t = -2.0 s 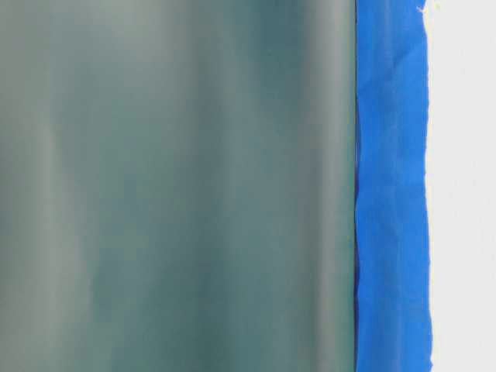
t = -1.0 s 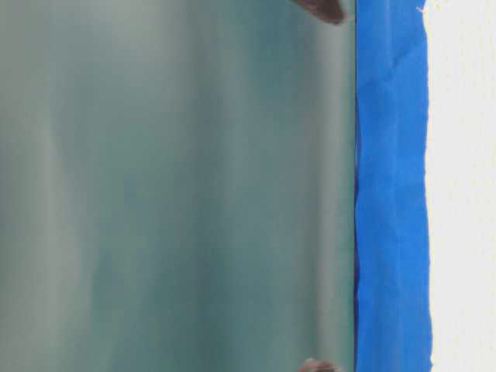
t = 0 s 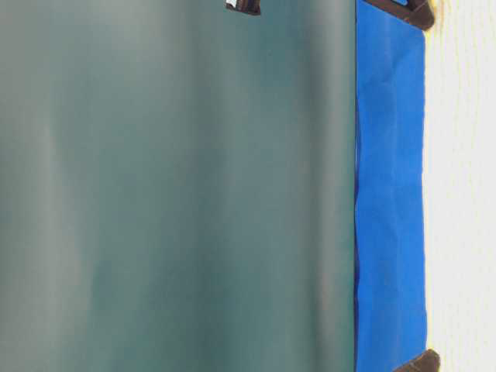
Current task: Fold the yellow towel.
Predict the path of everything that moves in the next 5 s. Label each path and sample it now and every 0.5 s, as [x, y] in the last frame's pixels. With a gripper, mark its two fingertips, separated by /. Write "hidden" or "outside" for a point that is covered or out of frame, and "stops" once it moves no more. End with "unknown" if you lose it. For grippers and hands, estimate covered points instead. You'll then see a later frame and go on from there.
yellow striped towel: [463, 186] [459, 186] [453, 189] [467, 188] [482, 187] [491, 181] [493, 169] stops
left gripper: [439, 358]/[432, 351] [427, 361]/[421, 355] [395, 350]/[387, 344] outside outside outside outside outside outside outside outside
right gripper: [432, 22]/[426, 29] [423, 22]/[416, 29] [402, 23]/[394, 30] outside outside outside outside outside outside outside outside

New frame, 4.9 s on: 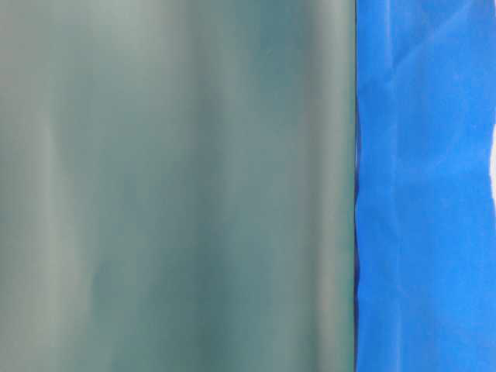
yellow striped towel: [494, 167] [494, 163] [457, 174] [429, 186] [428, 176] [434, 141] [427, 86] [429, 42] [453, 29] [449, 118] [449, 160]
left gripper: outside outside outside outside outside [381, 112]/[364, 102] [378, 41]/[362, 37] [373, 0]/[356, 0] [421, 0]/[402, 0] [485, 126]/[482, 120] [494, 194]/[494, 186]
right gripper: outside outside outside outside [326, 38]/[319, 46] [305, 105]/[298, 112] [296, 130]/[290, 137] [292, 93]/[285, 99] [302, 98]/[295, 104] [332, 165]/[325, 171] [353, 202]/[346, 208]

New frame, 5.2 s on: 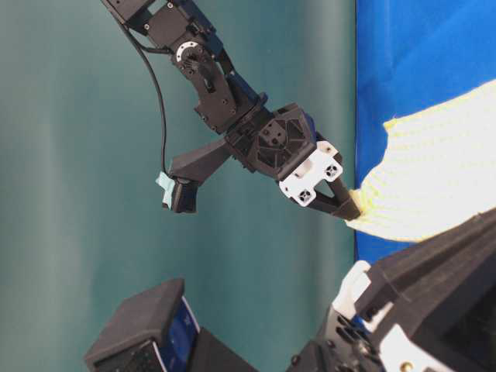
yellow striped towel: [449, 170] [449, 176] [449, 180] [449, 180] [449, 180] [449, 180] [449, 180] [447, 178] [445, 181] [440, 182] [433, 182]
left gripper: [494, 213]/[494, 205] [481, 295]/[477, 285] [450, 352]/[440, 339] [357, 308]/[336, 289] [332, 263]/[320, 255] [365, 239]/[356, 233] [408, 219]/[399, 213] [406, 216]/[401, 210] [398, 220]/[393, 215] [386, 220]/[379, 215] [372, 220]/[364, 214]
right gripper: [360, 213]/[353, 219] [342, 186]/[335, 193] [321, 151]/[314, 158] [292, 87]/[282, 94] [311, 106]/[303, 112] [358, 125]/[350, 131] [408, 140]/[401, 147] [400, 143]/[394, 149] [394, 142]/[388, 148] [380, 138]/[373, 144] [364, 134]/[357, 140]

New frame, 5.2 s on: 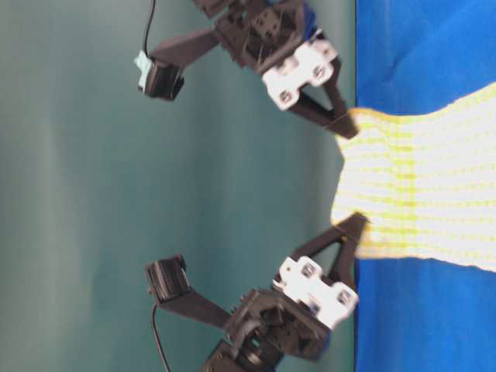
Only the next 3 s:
yellow striped towel: [430, 182] [457, 173] [472, 174] stops
left gripper: [366, 219]/[358, 213] [460, 240]/[448, 231] [493, 258]/[490, 253] [494, 267]/[494, 260] [494, 274]/[494, 263] outside outside
right gripper: [357, 132]/[350, 139] [429, 97]/[417, 107] [485, 76]/[480, 85] [494, 68]/[494, 78] [494, 64]/[494, 75] outside outside

